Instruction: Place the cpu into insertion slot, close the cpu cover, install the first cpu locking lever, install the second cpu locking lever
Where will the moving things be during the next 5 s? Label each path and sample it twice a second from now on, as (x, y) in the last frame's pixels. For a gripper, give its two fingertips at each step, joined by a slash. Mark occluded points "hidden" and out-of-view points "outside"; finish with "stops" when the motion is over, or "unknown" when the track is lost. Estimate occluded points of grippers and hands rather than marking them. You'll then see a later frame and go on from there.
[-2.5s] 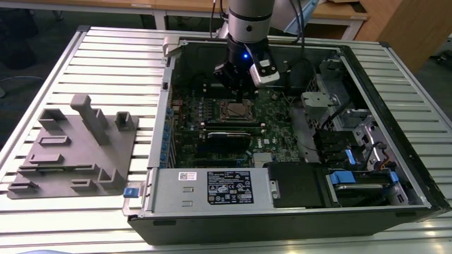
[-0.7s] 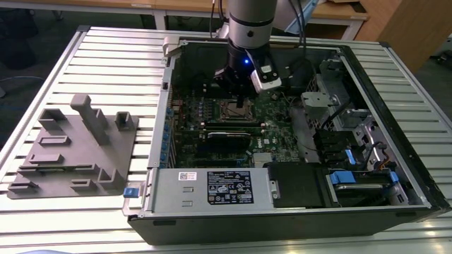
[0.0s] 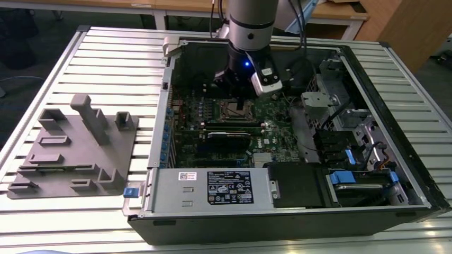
gripper: (241, 107)/(240, 107) (241, 108)/(241, 108) (241, 109)/(241, 109) (240, 109)/(240, 109) (239, 110)/(238, 110) (237, 110)/(237, 110) (235, 110)/(234, 110) (233, 110)/(233, 110) (231, 111)/(231, 111) stops

